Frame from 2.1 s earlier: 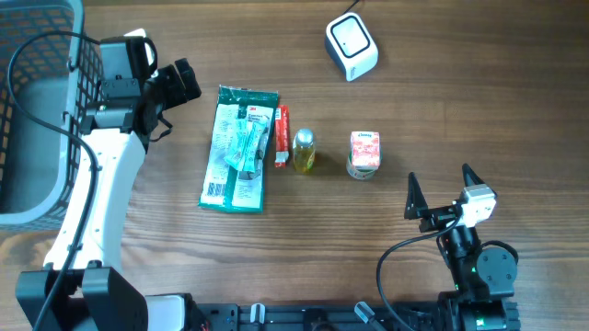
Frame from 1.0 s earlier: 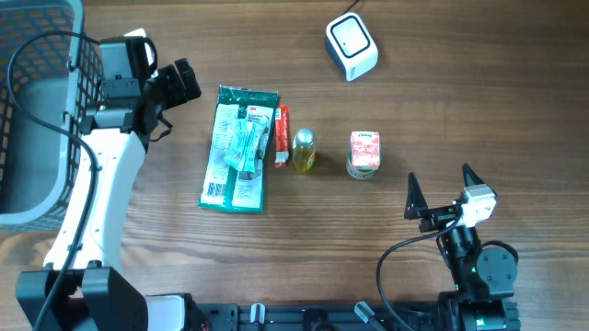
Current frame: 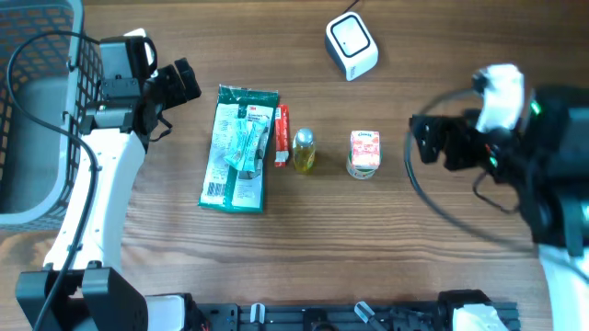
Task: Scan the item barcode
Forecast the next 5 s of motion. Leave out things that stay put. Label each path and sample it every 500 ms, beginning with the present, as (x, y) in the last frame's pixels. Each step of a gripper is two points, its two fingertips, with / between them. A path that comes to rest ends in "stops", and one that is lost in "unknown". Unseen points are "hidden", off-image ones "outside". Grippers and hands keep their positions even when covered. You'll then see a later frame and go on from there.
pink tissue pack: (365, 150) (365, 150) (365, 150) (365, 150) (365, 150) (365, 150) (365, 150) (365, 150) (364, 150) (369, 140) (377, 126)
robot's right gripper: (411, 120)/(452, 115) (375, 142)/(412, 149) (368, 134)/(399, 144) (380, 124)/(409, 132) (374, 122)/(411, 132) (387, 130)/(407, 135) (374, 145)/(391, 147) (373, 149)/(385, 151) (373, 150)/(377, 151) (371, 149)/(371, 149) (390, 127)/(390, 127)

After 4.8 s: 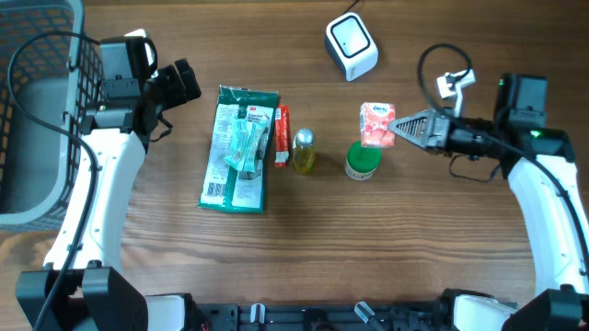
pink tissue pack: (377, 125) (377, 128) (412, 143) (424, 155) (422, 159) (420, 164) (401, 146) (361, 160) (341, 173) (333, 165) (326, 151)
robot's right gripper: (391, 125)/(391, 126) (392, 128)/(392, 128) (443, 139)/(444, 139) (433, 158)/(438, 162) (430, 161)/(440, 167) (429, 165)/(429, 166) (415, 141)/(415, 142) (366, 161)/(366, 161) (354, 170)/(354, 170) (338, 181)/(338, 181) (338, 180)/(338, 180)

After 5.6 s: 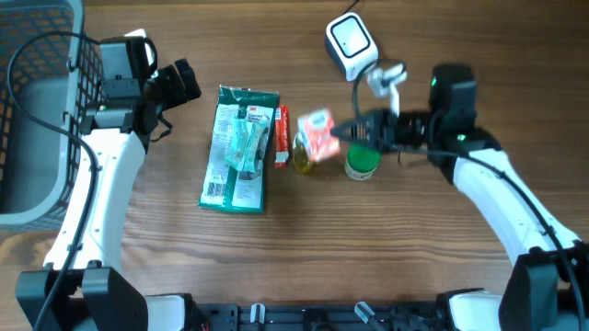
pink tissue pack: (318, 135) (357, 76) (396, 17) hidden hidden (485, 119) (481, 168) (486, 173) (486, 173) hidden hidden
jar with green lid: (363, 160) (363, 160) (363, 160) (363, 160) (363, 160) (363, 160) (363, 160) (363, 160) (363, 160) (370, 163) (383, 164)
robot's right gripper: (333, 126)/(333, 125) (352, 63)/(352, 63) (412, 9)/(412, 9) (368, 30)/(369, 29) (382, 36)/(382, 36) (494, 115)/(495, 115) (484, 155)/(500, 161) (428, 111)/(471, 127) (342, 144)/(385, 151) (357, 160)/(386, 164) (362, 156)/(405, 165)

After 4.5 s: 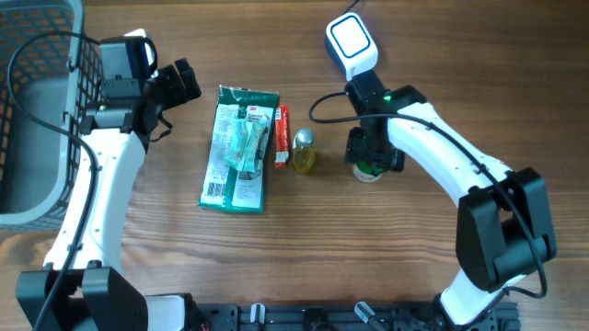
jar with green lid: (370, 163) (383, 164) (383, 164) (383, 164) (382, 161) (379, 155) (377, 151) stops
robot's right gripper: (357, 160)/(386, 164) (362, 156)/(405, 165) (362, 155)/(405, 164) (362, 155)/(405, 164) (361, 153)/(404, 163) (367, 161)/(393, 165) (357, 150)/(400, 143) (364, 153)/(397, 157) (355, 145)/(397, 150) (356, 148)/(392, 153) (356, 147)/(391, 152)

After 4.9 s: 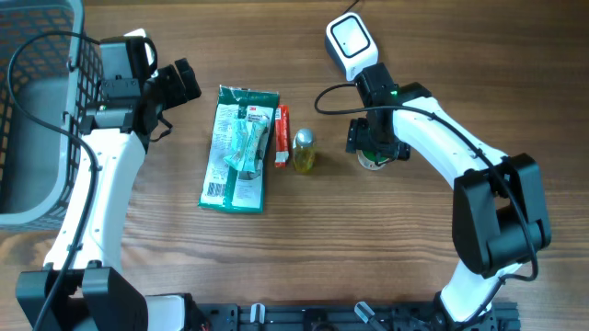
jar with green lid: (375, 151) (374, 151) (372, 155) (366, 173) (360, 186) (357, 186) (356, 184) (369, 159) (384, 90) (385, 31) (368, 13)
robot's right gripper: (356, 147)/(391, 152) (356, 148)/(391, 154) (360, 148)/(391, 154) (357, 156)/(384, 165) (342, 176)/(364, 194) (338, 174)/(360, 194) (338, 173)/(359, 192) (358, 150)/(384, 165) (372, 95)/(399, 104) (373, 15)/(402, 17) outside

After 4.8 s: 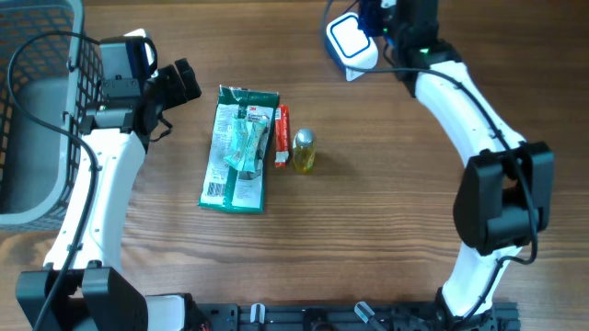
jar with green lid: (375, 13) (358, 12) (352, 11) (391, 71) (421, 143) (433, 176) (452, 179) (467, 180) stops
robot's right gripper: outside (343, 12)/(371, 7) (341, 13)/(369, 8) (402, 25)/(438, 26) (397, 157)/(425, 164) (429, 173)/(456, 184) (450, 174)/(478, 190) (458, 136)/(501, 159) (320, 97)/(362, 103) (284, 125)/(325, 128) (289, 138)/(321, 141)

